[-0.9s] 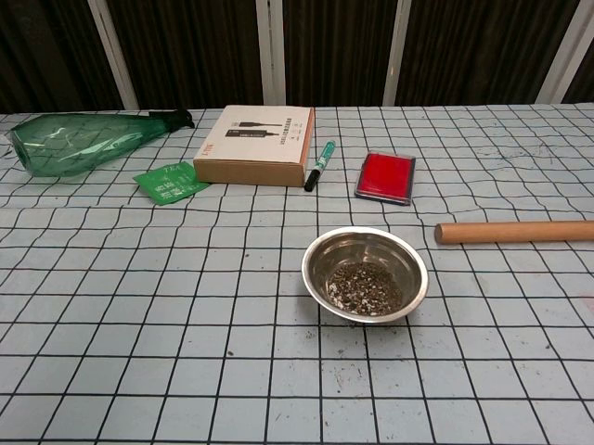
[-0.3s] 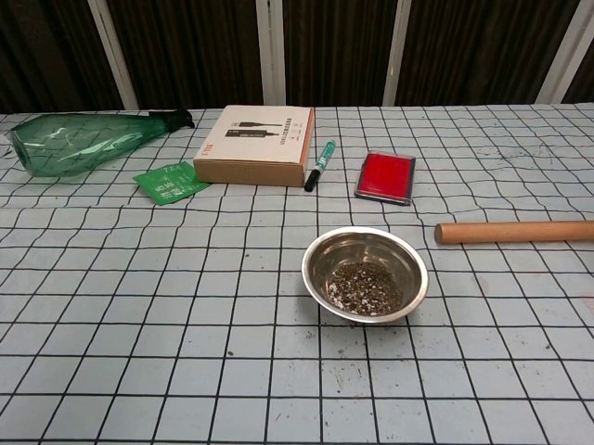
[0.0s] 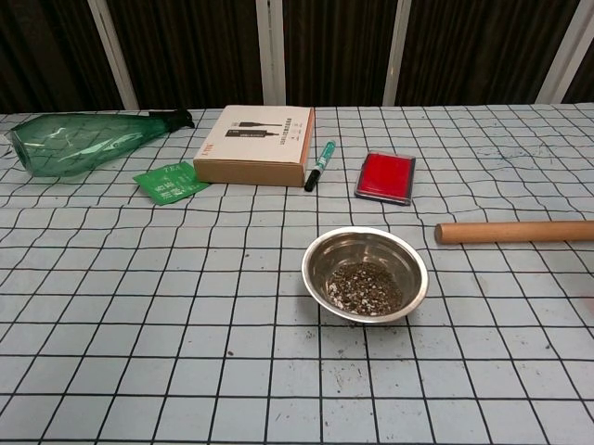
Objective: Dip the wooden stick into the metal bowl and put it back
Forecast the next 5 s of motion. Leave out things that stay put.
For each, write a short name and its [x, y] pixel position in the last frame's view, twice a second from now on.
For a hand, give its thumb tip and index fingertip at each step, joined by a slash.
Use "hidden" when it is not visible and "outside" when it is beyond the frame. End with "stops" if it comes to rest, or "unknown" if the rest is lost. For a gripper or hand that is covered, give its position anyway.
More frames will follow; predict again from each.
wooden stick: [520, 232] [520, 232] [520, 232] [520, 232] [520, 231] [522, 231] [522, 228] [524, 198] [545, 121] [522, 100] [423, 125]
five-fingered robot hand: outside [508, 224]/[477, 186] [473, 228]/[455, 203] [465, 236]/[451, 213] [471, 240]/[460, 221] [474, 240]/[466, 221] [476, 234]/[469, 214] [484, 189]/[481, 160] [525, 76]/[533, 36] [535, 19]/[542, 0] [432, 69]/[449, 25]

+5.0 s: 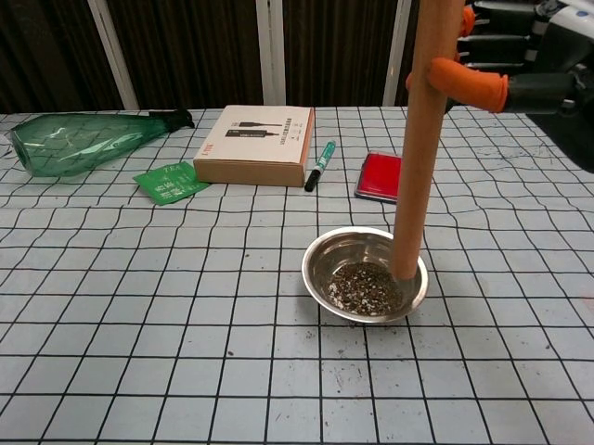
wooden stick: [423, 125] [396, 119] [386, 159] [375, 171] [377, 169] [380, 183] [407, 139] [526, 90] [591, 63] [546, 220] [542, 219]
five-fingered robot hand: [432, 69]/[449, 25] [403, 74]/[423, 32] [389, 116]/[410, 76] [376, 132]/[395, 88] [377, 130]/[396, 84] [377, 156]/[396, 111] [402, 113]/[424, 65] [512, 70]/[529, 25] outside [579, 201]/[540, 108] [592, 197]/[587, 108]

